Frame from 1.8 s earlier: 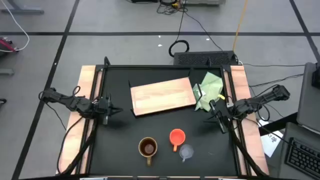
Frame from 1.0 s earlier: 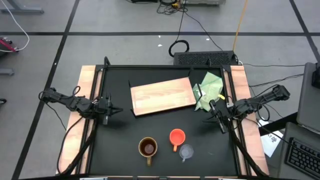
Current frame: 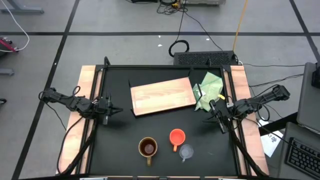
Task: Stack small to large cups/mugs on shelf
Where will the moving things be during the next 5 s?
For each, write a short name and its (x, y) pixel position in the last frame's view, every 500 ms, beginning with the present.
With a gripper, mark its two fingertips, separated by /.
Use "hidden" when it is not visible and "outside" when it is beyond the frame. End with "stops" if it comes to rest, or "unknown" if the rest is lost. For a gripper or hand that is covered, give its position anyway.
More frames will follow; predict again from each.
left gripper: (123, 111)/(123, 109) (123, 111)/(123, 109) (123, 111)/(123, 109) (123, 110)/(123, 109) (123, 109)/(123, 108) (123, 109)/(123, 107) (124, 110)/(124, 108) (125, 111)/(125, 110) (127, 113)/(127, 111) (134, 120)/(134, 119) (143, 130)/(143, 128)

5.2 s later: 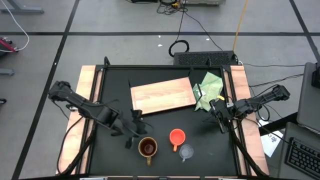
brown ceramic mug: (148, 148) (148, 148) (148, 148) (148, 148) (148, 148) (148, 148) (148, 148) (147, 148) (147, 145) (150, 134) (151, 121)
left gripper: (146, 134)/(147, 132) (147, 138)/(148, 134) (147, 142)/(149, 135) (147, 143)/(149, 135) (147, 144)/(150, 136) (147, 144)/(149, 138) (147, 143)/(149, 140) (147, 143)/(149, 141) (147, 138)/(148, 136) (150, 128)/(150, 126) (151, 115)/(151, 112)

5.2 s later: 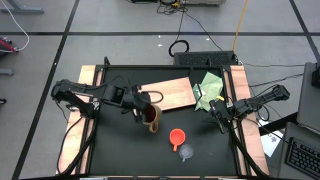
brown ceramic mug: (152, 116) (142, 100) (141, 95) (144, 96) stops
left gripper: (151, 109)/(151, 107) (142, 94)/(142, 91) (141, 89)/(141, 87) (142, 90)/(142, 87) (142, 90)/(142, 87) (143, 92)/(142, 89) stops

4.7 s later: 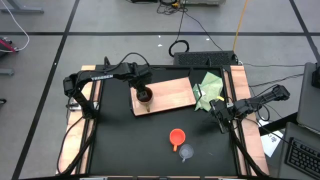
left gripper: (143, 92)/(143, 89) (143, 94)/(142, 87) (145, 92)/(142, 84) (141, 95)/(139, 88) (139, 99)/(138, 95) (136, 113)/(136, 111) (135, 116)/(135, 114) (134, 117)/(134, 116) stops
right gripper: (202, 123)/(202, 121) (202, 123)/(202, 121) (202, 123)/(202, 121) (202, 123)/(202, 121) (202, 123)/(202, 121) (202, 123)/(202, 121) (202, 123)/(202, 121) (202, 123)/(201, 121) (198, 125)/(197, 121) (190, 129)/(187, 122) (182, 129)/(180, 122)

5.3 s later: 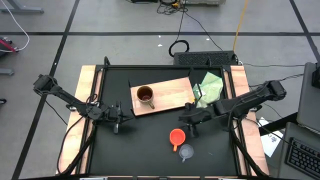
orange cup: (177, 138) (177, 138) (177, 138) (177, 138) (177, 138) (178, 139) (178, 140) (176, 138) (173, 129) (171, 118) (169, 107)
small clear cup: (186, 152) (186, 152) (186, 152) (186, 152) (186, 152) (187, 152) (190, 152) (195, 151) stops
right gripper: (181, 127)/(178, 120) (181, 129)/(178, 122) (181, 132)/(178, 124) (181, 134)/(178, 127) (178, 135)/(177, 128) (178, 134)/(177, 130) (178, 134)/(177, 132) (174, 131)/(174, 129) (172, 123)/(171, 120) (170, 111)/(170, 109) (168, 101)/(167, 99)

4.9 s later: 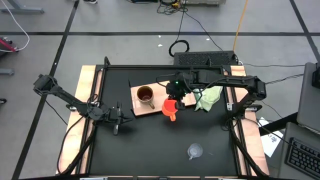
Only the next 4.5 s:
orange cup: (170, 109) (167, 103) (165, 98) (166, 95) (167, 97) (167, 98) (167, 98) stops
right gripper: (169, 102)/(168, 100) (166, 97)/(165, 95) (164, 92)/(163, 90) (164, 89)/(164, 87) (165, 92)/(165, 89) (165, 93)/(164, 90) stops

